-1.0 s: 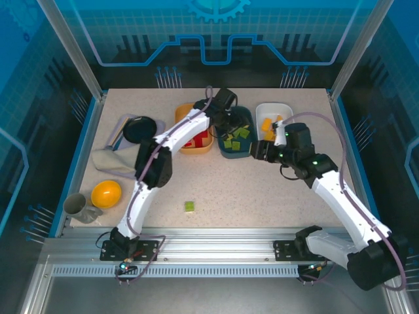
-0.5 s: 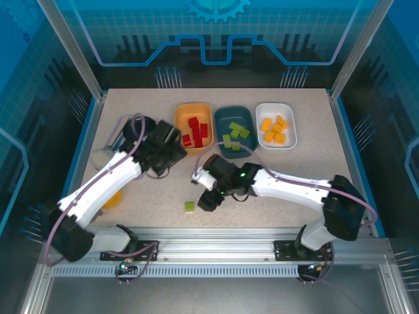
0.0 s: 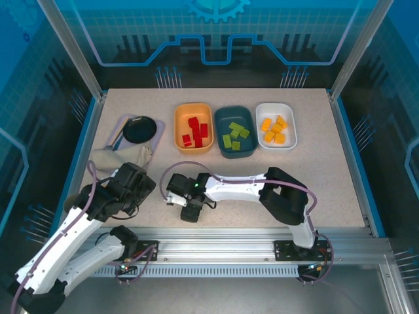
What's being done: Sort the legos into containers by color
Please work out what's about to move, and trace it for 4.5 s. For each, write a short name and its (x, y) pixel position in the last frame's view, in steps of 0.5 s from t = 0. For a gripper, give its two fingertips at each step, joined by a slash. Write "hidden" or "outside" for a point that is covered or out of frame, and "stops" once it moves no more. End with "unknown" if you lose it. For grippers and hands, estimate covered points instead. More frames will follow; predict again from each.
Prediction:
robot's left gripper: (136, 201)/(149, 185) (135, 202)/(148, 187) (151, 193)/(165, 180) (173, 168)/(189, 158) (174, 167)/(190, 157) (160, 162)/(182, 150) (135, 147)/(161, 140) (126, 161)/(150, 158) (129, 150)/(150, 145) (133, 150)/(155, 147)
robot's right gripper: (189, 216)/(193, 200) (189, 209)/(191, 202) (201, 167)/(206, 162) (225, 121)/(231, 121) (219, 121)/(227, 122) (224, 118)/(244, 119) (275, 121)/(300, 125) (275, 149)/(298, 149) (274, 143)/(296, 141) (271, 149)/(293, 147)

